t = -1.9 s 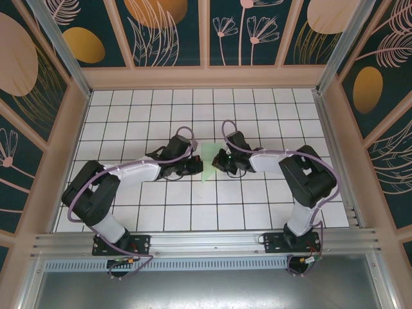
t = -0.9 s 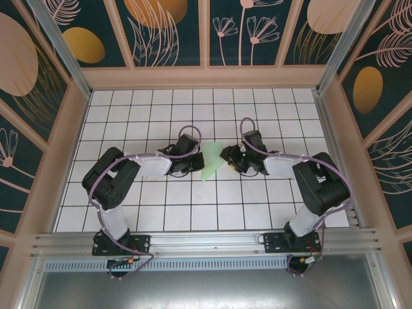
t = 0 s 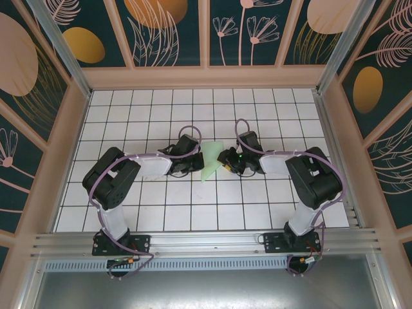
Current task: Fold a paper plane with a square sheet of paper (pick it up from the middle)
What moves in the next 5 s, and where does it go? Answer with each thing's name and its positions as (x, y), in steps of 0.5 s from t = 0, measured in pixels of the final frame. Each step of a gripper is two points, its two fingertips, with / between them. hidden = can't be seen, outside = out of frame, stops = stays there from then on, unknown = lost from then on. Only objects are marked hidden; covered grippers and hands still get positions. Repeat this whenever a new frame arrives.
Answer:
light green folded paper: (212, 157) (211, 157) (211, 157) (217, 151) (223, 148) (229, 154) (230, 156) (231, 156) (232, 155) stops
robot's left gripper: (201, 164)/(201, 164) (201, 164)/(201, 164) (201, 164)/(201, 164) (190, 141)/(198, 140) (180, 139)/(198, 139) (195, 143)/(210, 149) (204, 148)/(217, 160) (213, 155)/(222, 167) (219, 157)/(222, 163) (222, 160)/(223, 162) (223, 161)/(224, 163)
robot's right gripper: (218, 160)/(223, 165) (215, 157)/(220, 161) (214, 159)/(216, 161) (219, 150)/(220, 150) (223, 144)/(223, 145) (230, 153)/(230, 153) (232, 159)/(232, 159) (231, 158)/(231, 159) (229, 157)/(230, 159) (229, 152)/(234, 159) (236, 136)/(245, 146)

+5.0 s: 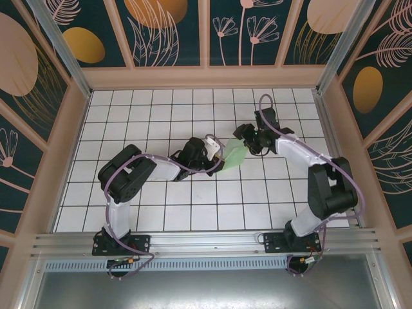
light green folded paper: (234, 154) (234, 154) (235, 153) (236, 153) (236, 152) (236, 152) (237, 154) (238, 156) (236, 156) (224, 154) (213, 154)
robot's left gripper: (223, 161)/(225, 163) (226, 160)/(227, 161) (225, 161)/(227, 161) (225, 162)/(228, 161) (225, 161)/(230, 160) (226, 158)/(230, 158) (228, 158)/(228, 158) (227, 162)/(227, 162) (228, 162)/(228, 162) (211, 155)/(212, 155) (201, 159)/(201, 159)
robot's right gripper: (236, 135)/(245, 144) (235, 147)/(243, 153) (234, 148)/(241, 154) (232, 149)/(239, 153) (231, 149)/(238, 153) (231, 149)/(238, 153) (232, 149)/(238, 152) (232, 152)/(239, 156) (232, 153)/(240, 156) (228, 140)/(237, 145) (215, 149)/(224, 152)

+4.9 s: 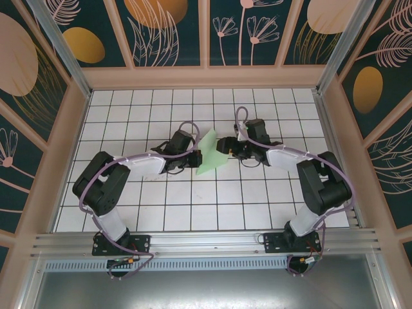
light green folded paper: (210, 154) (218, 155) (222, 156) (222, 157) (223, 158) (224, 157) (227, 157) (231, 157) (234, 157) (230, 156) (220, 156)
robot's left gripper: (200, 159)/(200, 159) (210, 156)/(210, 156) (213, 158)/(215, 159) (207, 160)/(213, 163) (211, 156)/(218, 160) (216, 157)/(220, 160) (217, 159)/(221, 163) (220, 161)/(220, 161) (226, 158)/(226, 159) (214, 158)/(215, 158) (206, 156)/(206, 156)
robot's right gripper: (216, 147)/(226, 150) (217, 153)/(224, 156) (221, 158)/(226, 159) (222, 157)/(227, 159) (222, 157)/(227, 159) (222, 157)/(227, 159) (223, 156)/(228, 158) (224, 156)/(229, 158) (231, 154)/(235, 156) (234, 148)/(239, 152) (221, 146)/(225, 148)

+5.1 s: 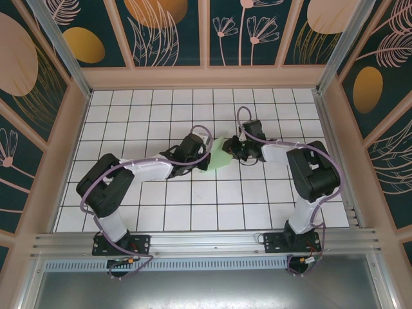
robot's left gripper: (208, 157)/(208, 157) (216, 161)/(216, 161) (216, 162)/(216, 162) (217, 162)/(217, 162) (216, 161)/(219, 161) (217, 163)/(219, 163) (218, 163)/(218, 163) (216, 162)/(219, 162) (210, 158)/(213, 158) (216, 160)/(217, 160) (215, 165)/(216, 165)

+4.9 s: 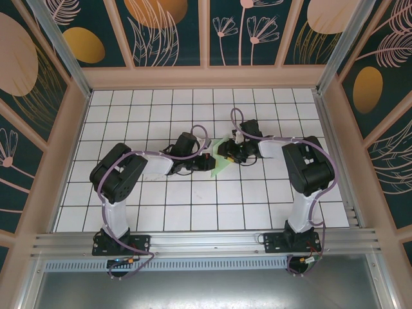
robot's right gripper: (218, 154)/(225, 158) (219, 155)/(225, 158) (220, 155)/(226, 158) (220, 156)/(226, 159) (220, 157)/(226, 159) (220, 157)/(226, 159) (221, 157)/(226, 159) (221, 158)/(226, 160) (221, 155)/(226, 157) (221, 146)/(222, 146) (219, 154)/(219, 155)

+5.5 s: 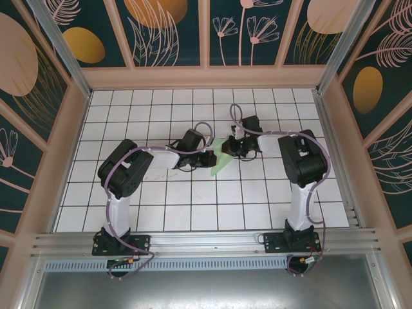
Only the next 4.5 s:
robot's left gripper: (215, 162)/(215, 162) (215, 162)/(215, 162) (215, 162)/(215, 162) (215, 162)/(215, 162) (215, 162)/(215, 162) (215, 160)/(215, 160) (218, 156)/(219, 156) (219, 163)/(219, 163) (218, 166)/(219, 166) (216, 171)/(216, 171)
robot's right gripper: (222, 150)/(222, 150) (234, 134)/(235, 134) (225, 139)/(225, 139) (234, 132)/(234, 132) (220, 144)/(220, 145) (221, 149)/(221, 149) stops

